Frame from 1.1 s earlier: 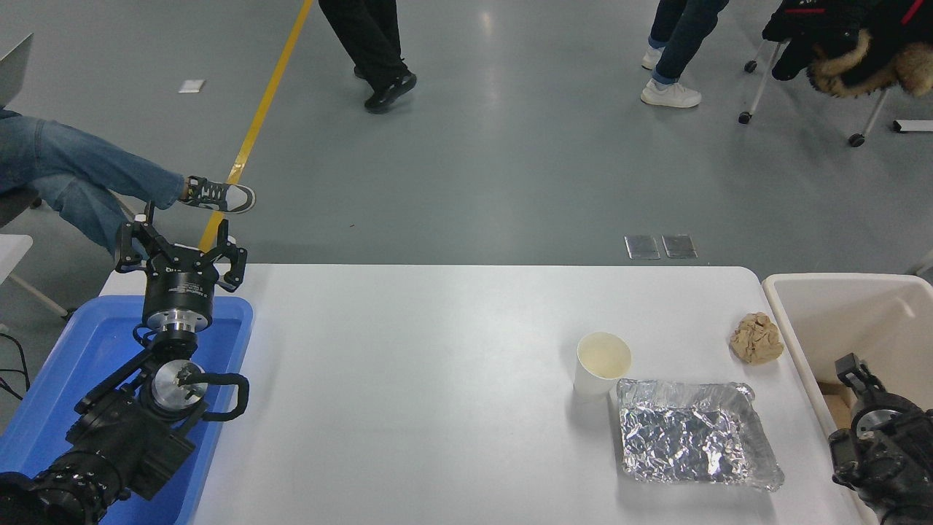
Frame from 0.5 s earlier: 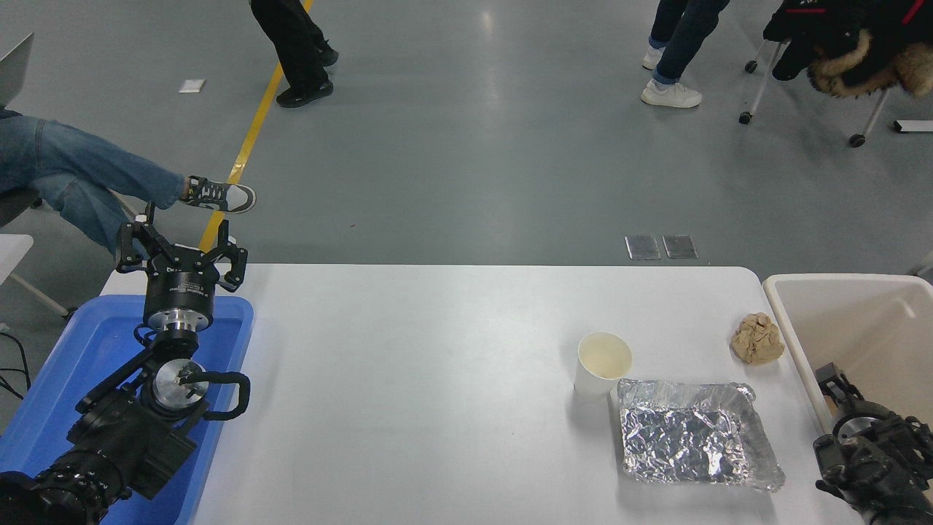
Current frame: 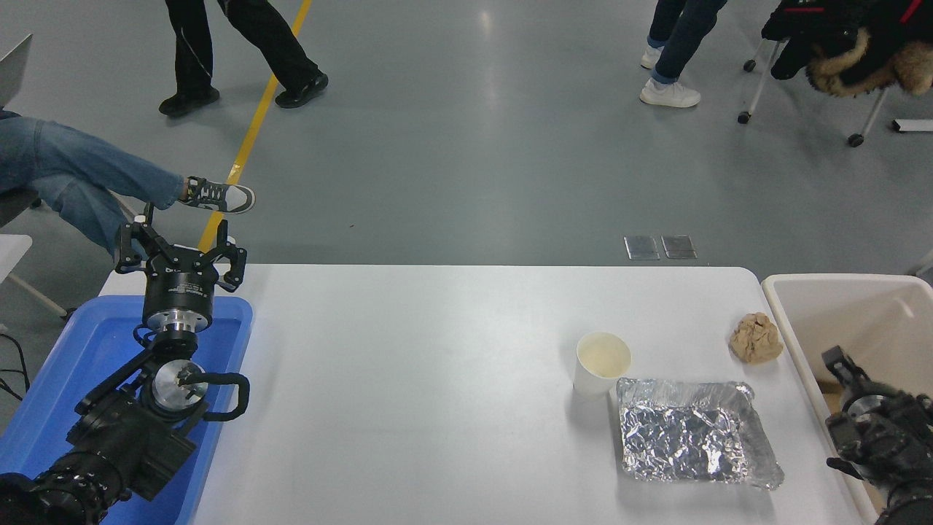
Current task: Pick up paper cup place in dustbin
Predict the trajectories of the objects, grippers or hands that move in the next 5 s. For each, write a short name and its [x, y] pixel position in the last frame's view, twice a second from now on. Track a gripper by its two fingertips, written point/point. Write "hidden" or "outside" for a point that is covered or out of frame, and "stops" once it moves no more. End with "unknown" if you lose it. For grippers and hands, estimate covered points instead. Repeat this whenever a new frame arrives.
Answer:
white paper cup: [601, 363] [601, 363] [601, 363] [601, 363] [601, 363] [601, 363] [601, 363] [604, 361] [612, 342] [631, 305] [675, 275]
robot's right gripper: [845, 364]/[887, 414] [822, 284]/[872, 326] [692, 251]/[763, 274] [610, 324]/[696, 332] [593, 309]/[672, 316] [602, 316]/[666, 326] [606, 349]/[664, 359] [636, 370]/[636, 370] [630, 350]/[630, 350] [653, 318]/[653, 318] [692, 287]/[692, 287]

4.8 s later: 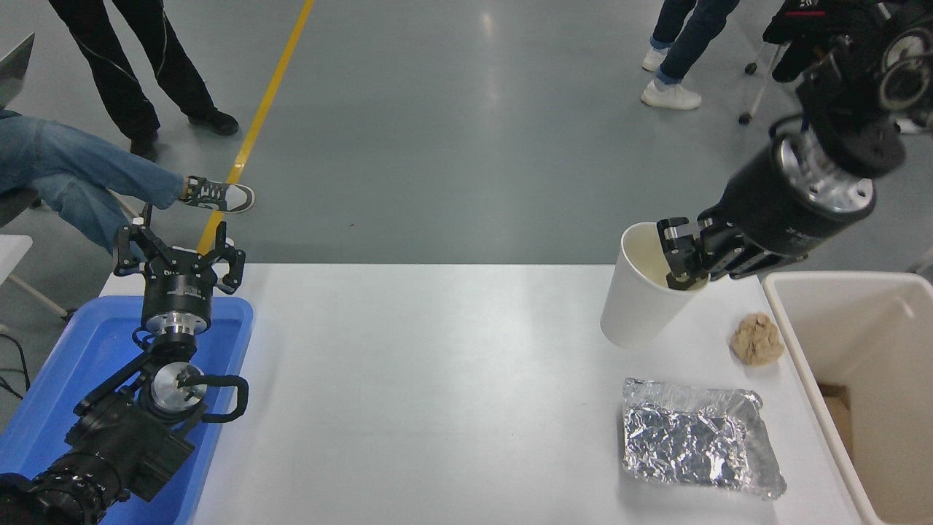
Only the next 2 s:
white paper cup: [650, 284] [709, 263] [832, 319] hidden hidden
robot's right gripper: [674, 293]/[674, 293] [732, 272]/[732, 272] [852, 314]/[852, 314] [910, 383]/outside [904, 375]/outside

